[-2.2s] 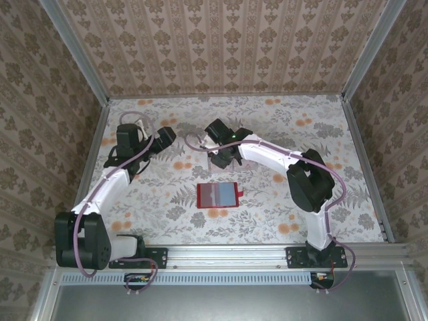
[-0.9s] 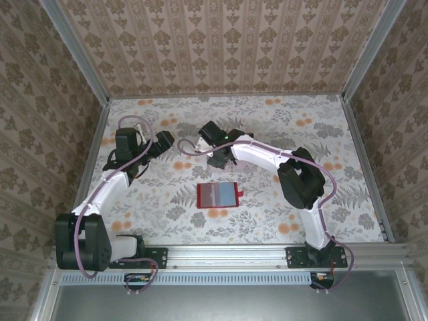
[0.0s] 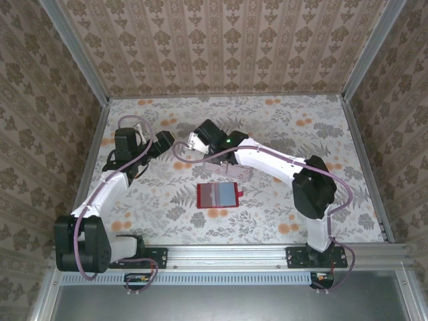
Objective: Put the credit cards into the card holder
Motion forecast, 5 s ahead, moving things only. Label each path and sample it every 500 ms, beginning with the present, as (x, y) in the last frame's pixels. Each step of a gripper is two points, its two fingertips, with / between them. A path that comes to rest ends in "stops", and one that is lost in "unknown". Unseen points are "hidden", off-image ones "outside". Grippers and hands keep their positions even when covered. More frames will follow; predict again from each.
pale pink credit card: hidden (213, 165) (221, 187) (220, 190) (222, 190) (224, 191) (224, 191) (221, 187) (218, 184) (217, 185) (215, 188)
robot's left gripper: (156, 148)/(171, 137) (161, 162)/(179, 154) (170, 178)/(192, 176) (175, 182)/(198, 185) (182, 185)/(205, 191) (181, 187)/(203, 194) (179, 189)/(201, 195) (177, 189)/(200, 195) (176, 193)/(199, 198) (175, 196)/(197, 201) (175, 196)/(198, 201)
robot's right gripper: (212, 148)/(212, 148) (218, 159)/(218, 159) (225, 186)/(226, 186) (224, 188)/(224, 188) (227, 189)/(227, 189) (227, 189)/(227, 189) (227, 189)/(227, 190) (224, 184)/(224, 184) (221, 183)/(221, 183) (220, 184)/(220, 184) (218, 187)/(219, 187)

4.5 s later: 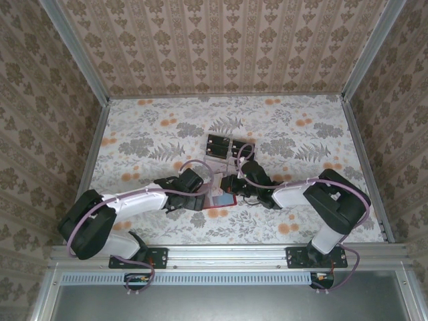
pale pink credit card: (217, 185) (215, 188) (214, 191) (215, 193) (218, 187) (216, 187) (214, 191) (215, 193) stops
robot's right gripper: (219, 184)/(220, 184) (218, 187)/(219, 187) (217, 190)/(217, 190) (218, 192)/(219, 192) (221, 185)/(221, 185) (220, 186)/(220, 186) (217, 190)/(217, 190) (219, 193)/(219, 194) (218, 194)/(219, 194) (215, 194)/(215, 194) (211, 190)/(220, 192)

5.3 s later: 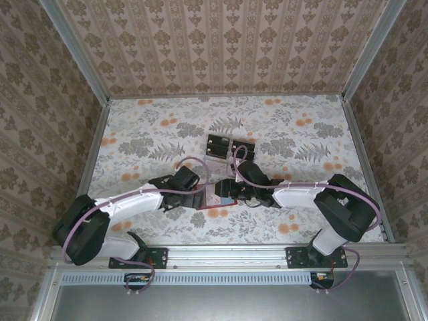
robot's right gripper: (215, 190)/(226, 191) (217, 190)/(223, 191) (218, 192)/(219, 192) (211, 191)/(212, 191) (210, 189)/(219, 190) (212, 192)/(221, 192) (207, 193)/(215, 193) (202, 194)/(213, 194) (217, 192)/(229, 192) (217, 189)/(223, 189) (212, 193)/(216, 193)

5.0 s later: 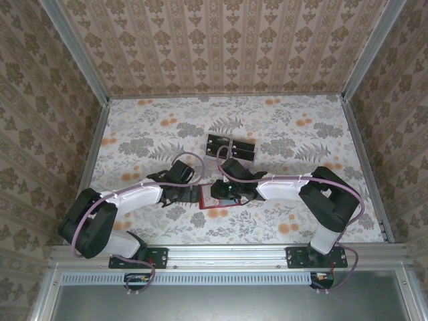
robot's right gripper: (212, 193)/(216, 193) (212, 192)/(218, 193) (210, 196)/(217, 196) (206, 196)/(212, 197) (204, 193)/(212, 193) (205, 195)/(215, 196) (204, 196)/(214, 196) (207, 187)/(219, 187) (216, 186)/(228, 184) (216, 190)/(228, 188) (210, 189)/(221, 189)

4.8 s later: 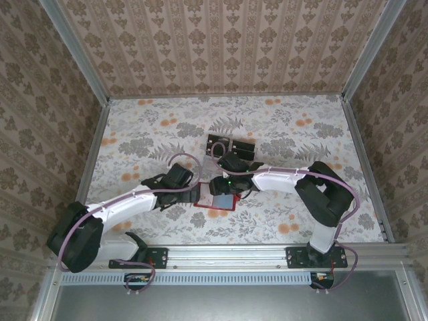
red card holder: (216, 197) (215, 197) (215, 197) (215, 197) (215, 197) (215, 196) (213, 196) (212, 196) (212, 196) (219, 194) (227, 191)
pale pink credit card: (206, 195) (205, 195) hidden (205, 195) hidden hidden (204, 190) hidden (204, 190) (210, 189) (218, 189)
robot's left gripper: (171, 191)/(194, 192) (178, 191)/(201, 193) (180, 190)/(204, 194) (184, 195)/(207, 200) (192, 195)/(214, 201) (191, 193)/(214, 200) (188, 195)/(210, 201) (186, 197)/(209, 202) (181, 196)/(205, 201) (180, 193)/(204, 198) (181, 193)/(205, 197)
robot's right gripper: (213, 190)/(225, 188) (208, 189)/(219, 189) (208, 189)/(220, 189) (208, 189)/(219, 189) (208, 188)/(219, 189) (207, 188)/(219, 189) (209, 183)/(221, 184) (212, 189)/(224, 191) (209, 195)/(221, 197) (226, 191)/(238, 194) (233, 182)/(245, 184)

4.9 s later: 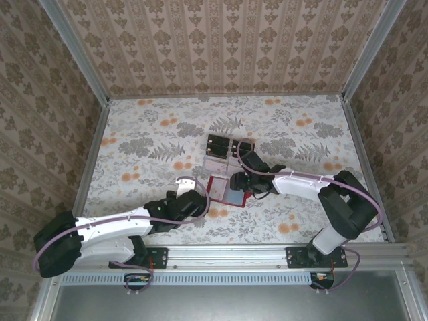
red card holder: (227, 191) (227, 191) (226, 192) (224, 192) (223, 192) (221, 192) (218, 192) stops
pale pink credit card: (218, 189) (218, 189) (216, 190) hidden hidden hidden hidden hidden hidden hidden (207, 189)
robot's left gripper: (180, 193)/(204, 197) (183, 194)/(206, 198) (185, 193)/(208, 198) (193, 189)/(216, 195) (200, 187)/(223, 194) (197, 190)/(219, 197) (196, 191)/(218, 196) (192, 192)/(214, 196) stops
robot's right gripper: (234, 184)/(246, 186) (229, 180)/(242, 181) (222, 183)/(234, 185) (215, 183)/(227, 185) (215, 183)/(227, 185) (214, 182)/(226, 183) (217, 183)/(229, 186) (220, 185)/(232, 188) (221, 187)/(233, 191) (219, 186)/(231, 190) (214, 184)/(226, 188)

